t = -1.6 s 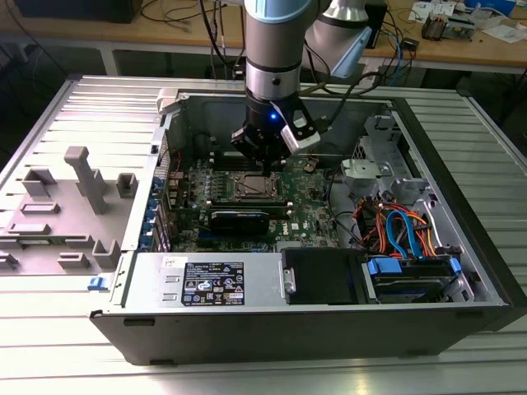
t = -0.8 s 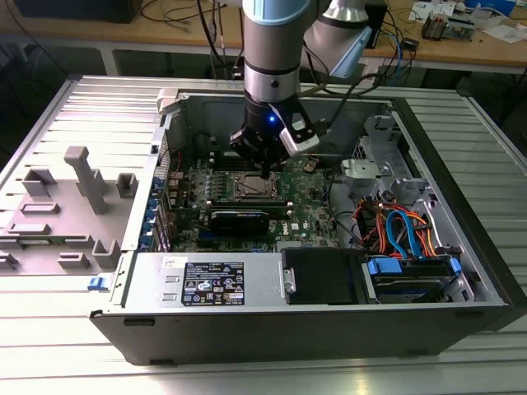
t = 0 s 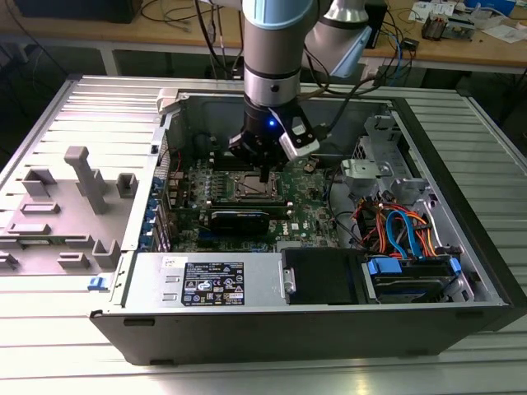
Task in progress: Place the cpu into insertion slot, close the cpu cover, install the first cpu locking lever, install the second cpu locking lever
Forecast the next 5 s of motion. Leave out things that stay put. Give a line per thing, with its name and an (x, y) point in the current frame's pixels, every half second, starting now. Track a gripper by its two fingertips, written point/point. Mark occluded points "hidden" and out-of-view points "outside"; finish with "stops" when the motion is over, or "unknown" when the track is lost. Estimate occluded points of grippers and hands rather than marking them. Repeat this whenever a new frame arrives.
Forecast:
gripper: (265, 179)/(264, 179) (261, 183)/(261, 183) (260, 186)/(260, 186) (258, 190)/(258, 190) (256, 192)/(256, 192) (256, 192)/(255, 192) (256, 192)/(255, 192) (255, 192)/(255, 192) (251, 194)/(250, 194) (246, 196)/(245, 196) (246, 196)/(245, 196)

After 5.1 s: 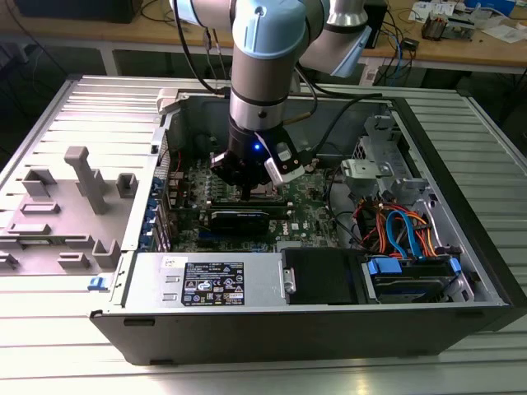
gripper: (246, 196)/(245, 196) (245, 196)/(245, 196) (245, 197)/(245, 197) (245, 198)/(245, 198) (244, 199)/(244, 199) (241, 199)/(241, 199) (237, 200)/(236, 200) stops

